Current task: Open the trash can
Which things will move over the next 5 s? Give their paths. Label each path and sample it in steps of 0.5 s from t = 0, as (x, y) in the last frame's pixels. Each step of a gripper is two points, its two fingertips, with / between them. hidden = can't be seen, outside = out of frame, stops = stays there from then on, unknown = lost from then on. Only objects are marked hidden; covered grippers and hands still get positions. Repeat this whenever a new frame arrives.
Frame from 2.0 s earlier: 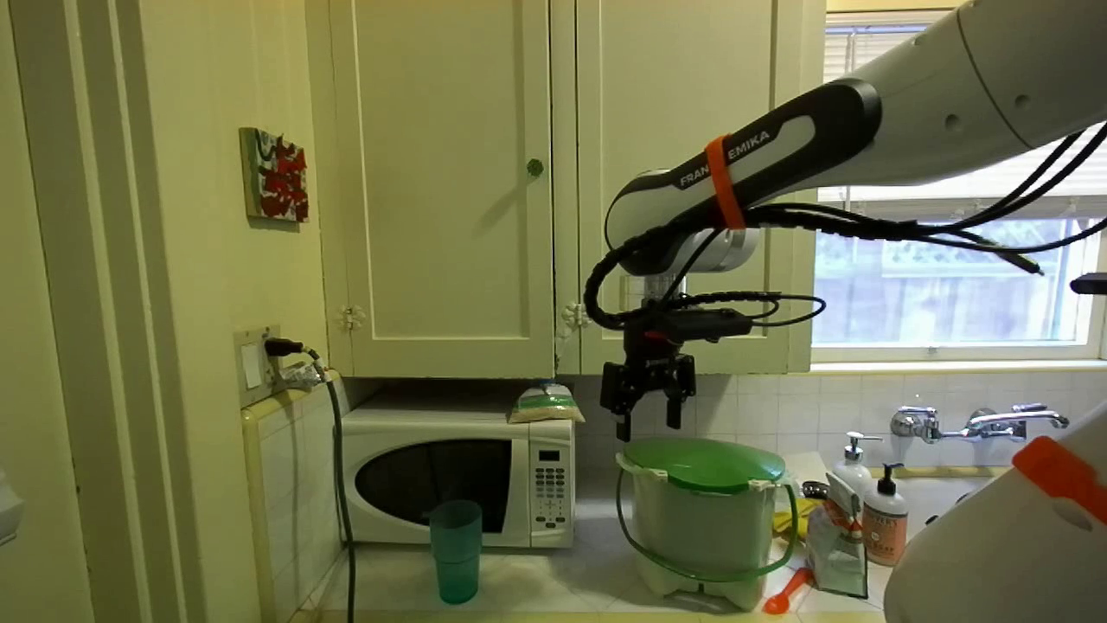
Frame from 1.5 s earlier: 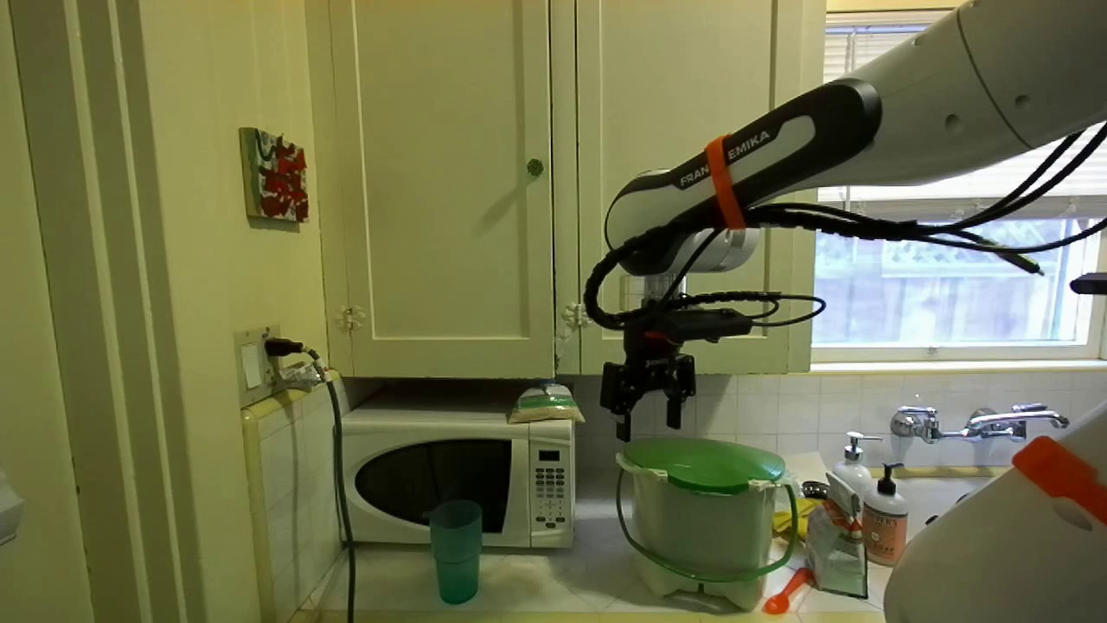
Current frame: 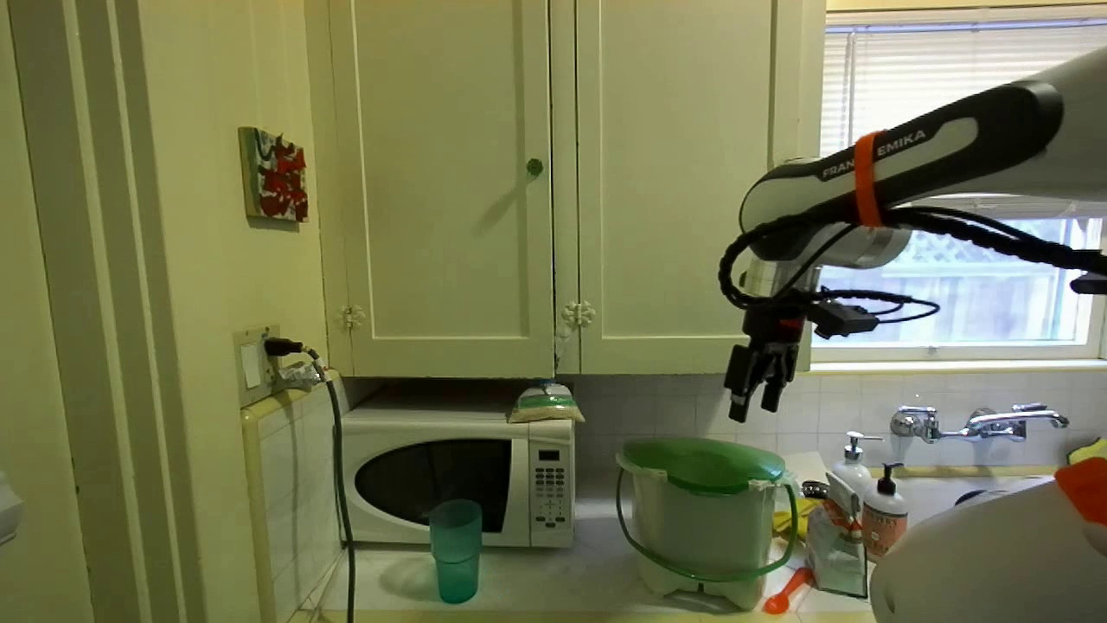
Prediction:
gripper: (767, 411)/(738, 422) (815, 422)/(792, 434) (833, 426)/(810, 438) (847, 440)/(827, 451) (858, 451)/(847, 458) (825, 456)/(814, 458) (801, 457)/(789, 456) (782, 460)/(766, 456) (773, 461)/(757, 451) (772, 461)/(757, 447) (768, 458)/(754, 443)

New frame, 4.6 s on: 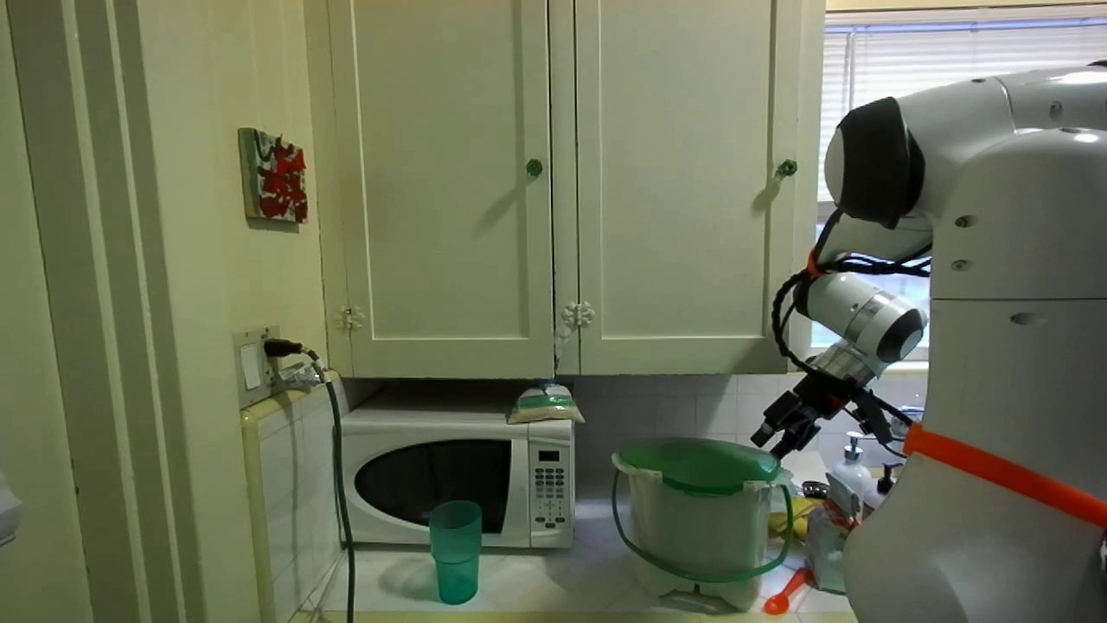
white trash can with green lid: (699, 521) (693, 521) (690, 521) (690, 521) (690, 521) (690, 521) (689, 521) (684, 520) (679, 518) (674, 512) (669, 504)
gripper: (771, 460)/(757, 446) (765, 457)/(752, 442) (764, 457)/(749, 442) (759, 448)/(743, 436) (766, 455)/(748, 447) (764, 461)/(746, 452) (758, 461)/(739, 449) (751, 460)/(733, 444) (747, 454)/(730, 437) (744, 444)/(728, 425) (738, 422)/(723, 400)

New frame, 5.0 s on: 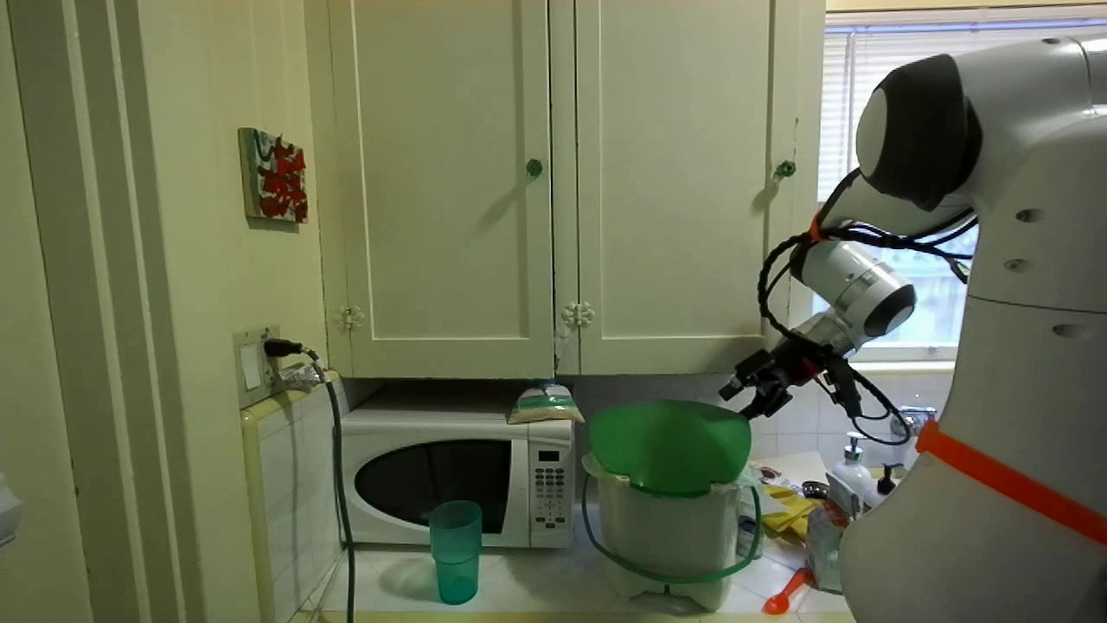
white trash can with green lid: (669, 504) (669, 496) (669, 486) (669, 480) stops
gripper: (738, 422)/(723, 400) (734, 412)/(720, 390) (735, 410)/(725, 388) (732, 396)/(725, 377) (726, 389)/(723, 375) (716, 387)/(717, 375) (711, 384)/(712, 374) (705, 366)/(704, 354) (697, 356)/(696, 341) (691, 347)/(690, 326) (687, 349)/(685, 327)

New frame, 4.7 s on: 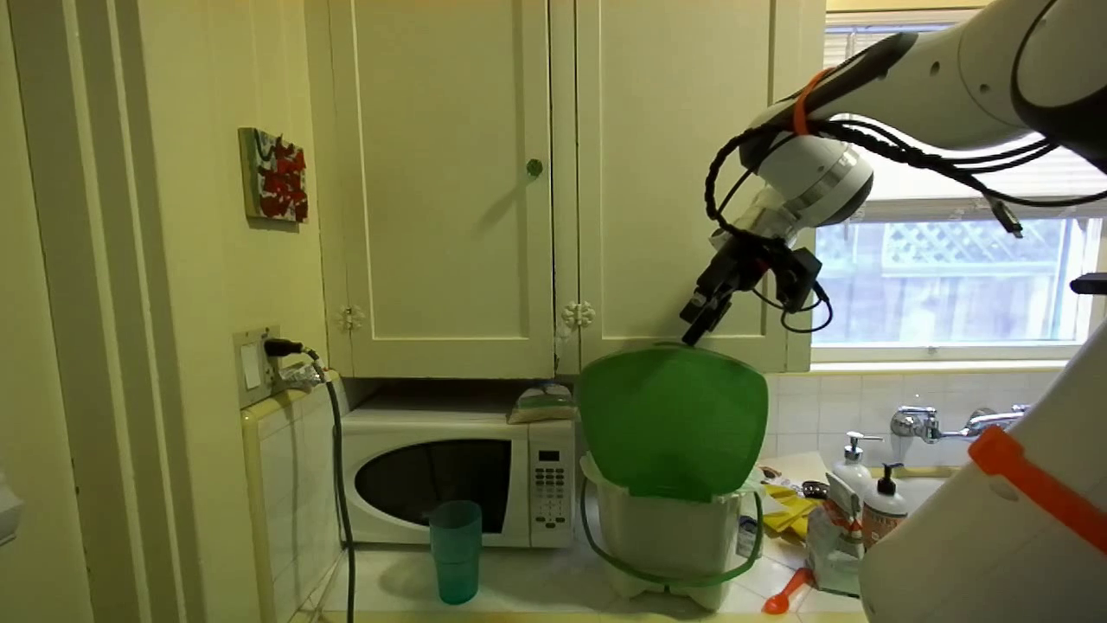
white trash can with green lid: (671, 476) (671, 478) (671, 486) (669, 501) (668, 517) stops
gripper: (688, 345)/(687, 324) (685, 347)/(683, 326) (681, 338)/(679, 318) (689, 337)/(681, 321) (747, 380)/(725, 372) (806, 436)/(794, 433) (816, 443)/(804, 444) (815, 459)/(803, 459) (792, 459)/(784, 458) (766, 455)/(757, 451) (747, 457)/(738, 449)

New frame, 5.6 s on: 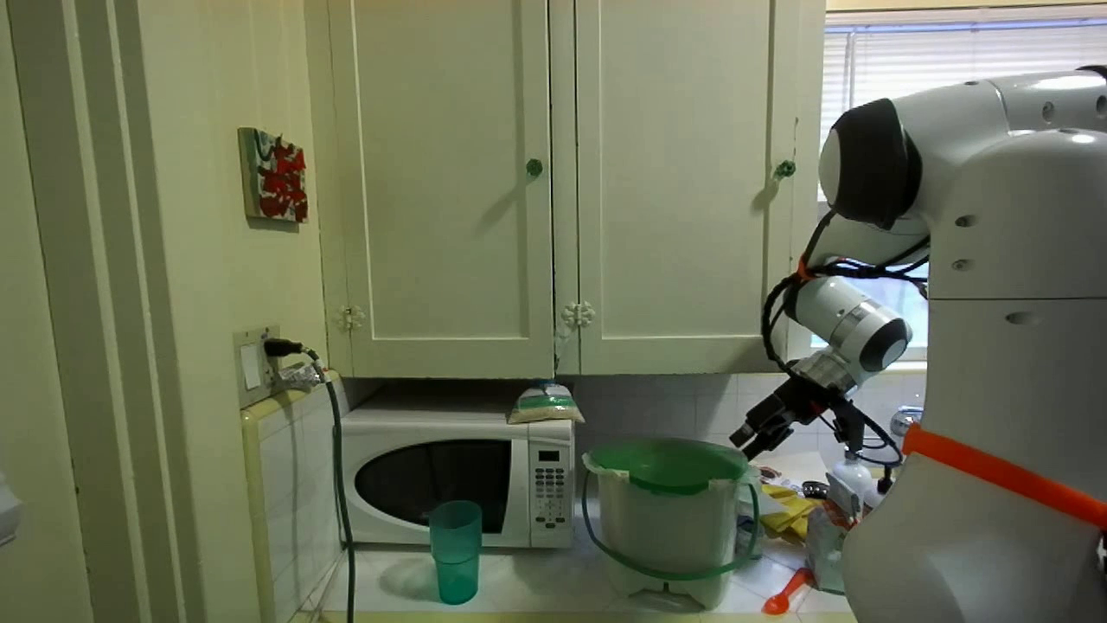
white trash can with green lid: (668, 521) (668, 521) (668, 521) (668, 521) (666, 521) (666, 521) (666, 519) (662, 513) (652, 507) (648, 500) (647, 492)
gripper: (743, 459)/(735, 446) (743, 459)/(734, 444) (743, 459)/(733, 445) (743, 460)/(733, 446) (738, 459)/(725, 442) (736, 462)/(722, 445) (735, 456)/(720, 438) (728, 439)/(714, 421) (719, 428)/(707, 408) (718, 422)/(708, 400) (715, 407)/(708, 383)

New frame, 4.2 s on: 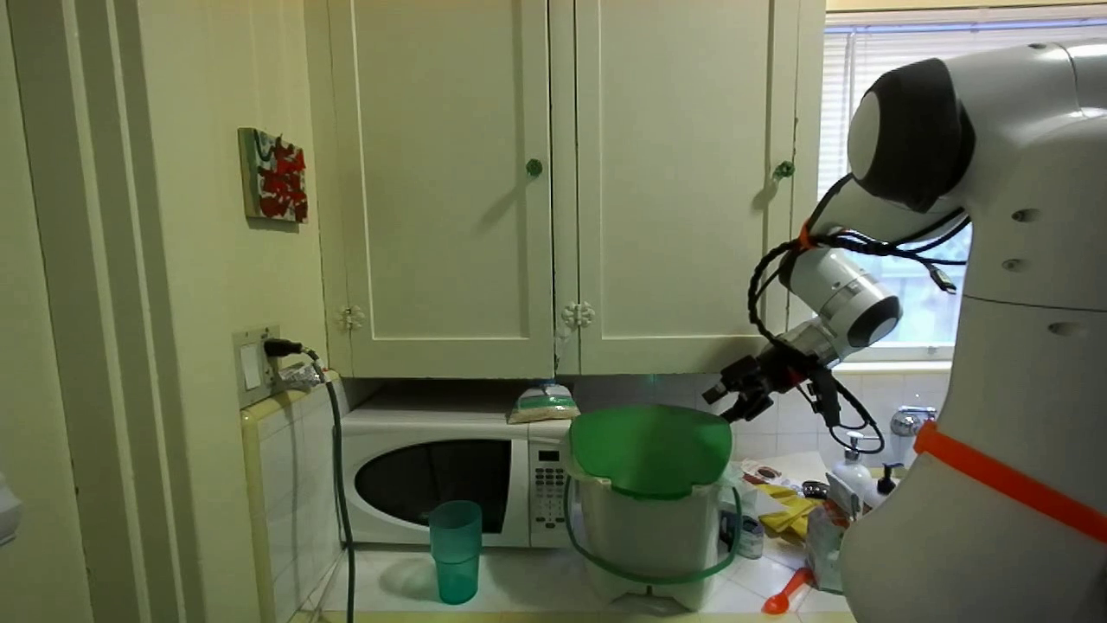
white trash can with green lid: (649, 505) (648, 497) (647, 489) (648, 483) (648, 477) stops
gripper: (718, 425)/(707, 404) (717, 418)/(708, 395) (712, 400)/(707, 373) (701, 385)/(701, 353) (688, 377)/(695, 338) (686, 374)/(695, 331) (680, 377)/(689, 334) (674, 368)/(684, 324) (662, 355)/(674, 310) (656, 345)/(669, 300) (647, 345)/(655, 304)

